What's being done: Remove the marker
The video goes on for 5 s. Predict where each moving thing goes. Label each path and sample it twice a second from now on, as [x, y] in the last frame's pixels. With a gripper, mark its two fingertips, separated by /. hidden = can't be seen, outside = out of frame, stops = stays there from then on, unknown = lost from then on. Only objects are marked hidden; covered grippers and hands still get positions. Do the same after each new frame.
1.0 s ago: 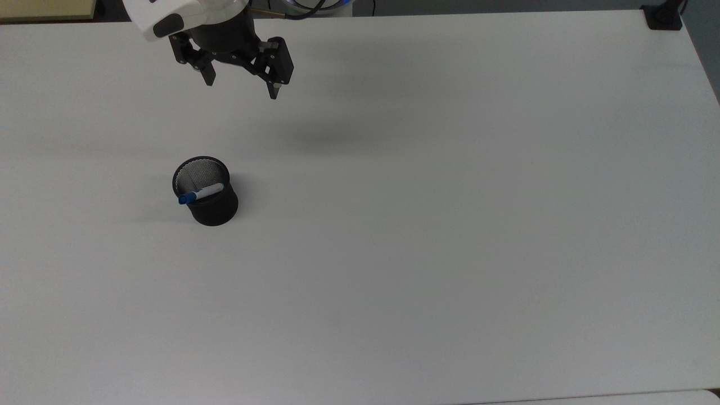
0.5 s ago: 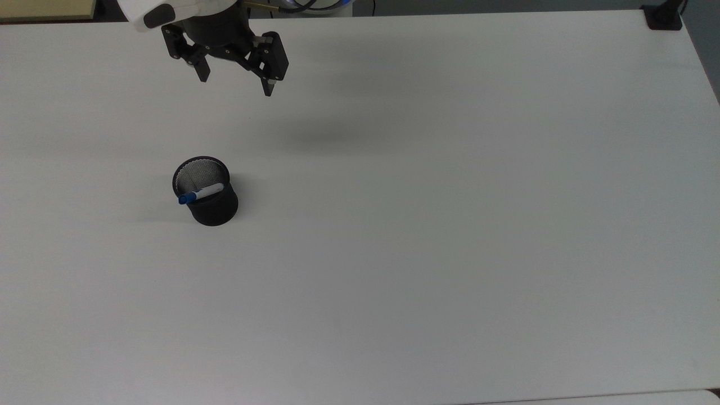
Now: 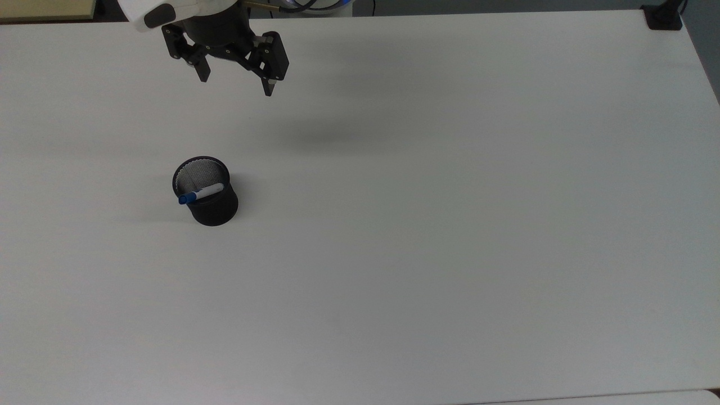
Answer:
white marker with blue cap: [201, 194] [201, 194] [201, 194] [201, 194] [201, 194] [201, 194] [201, 194] [200, 194] [189, 191] [198, 154] [256, 121]
gripper: [208, 78]/[267, 90] [203, 79]/[261, 89] [161, 117]/[216, 130] [147, 176]/[195, 189] [153, 195]/[192, 206] [164, 200]/[192, 207] [178, 204]/[195, 209] [179, 205]/[191, 208] [164, 193]/[176, 196] [155, 158]/[166, 160] [231, 112]/[242, 113]

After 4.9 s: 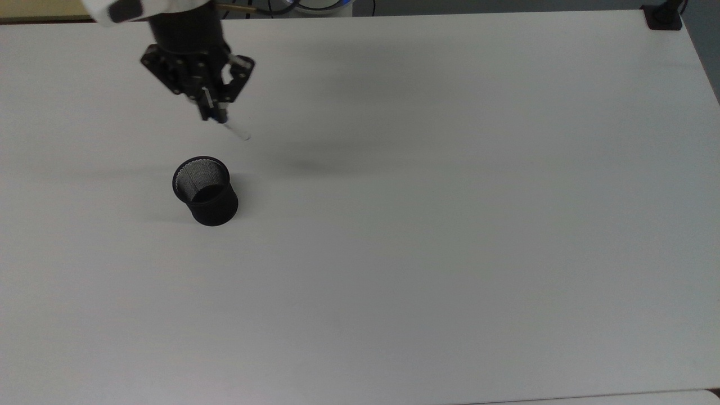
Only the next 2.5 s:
white marker with blue cap: [229, 126] [318, 112] [342, 132] [360, 136] [372, 139] [368, 139]
gripper: [205, 117]/[217, 119] [302, 123]/[312, 123] [328, 155]/[336, 155] [316, 171]/[354, 172] [260, 93]/[318, 103] [229, 31]/[288, 44]

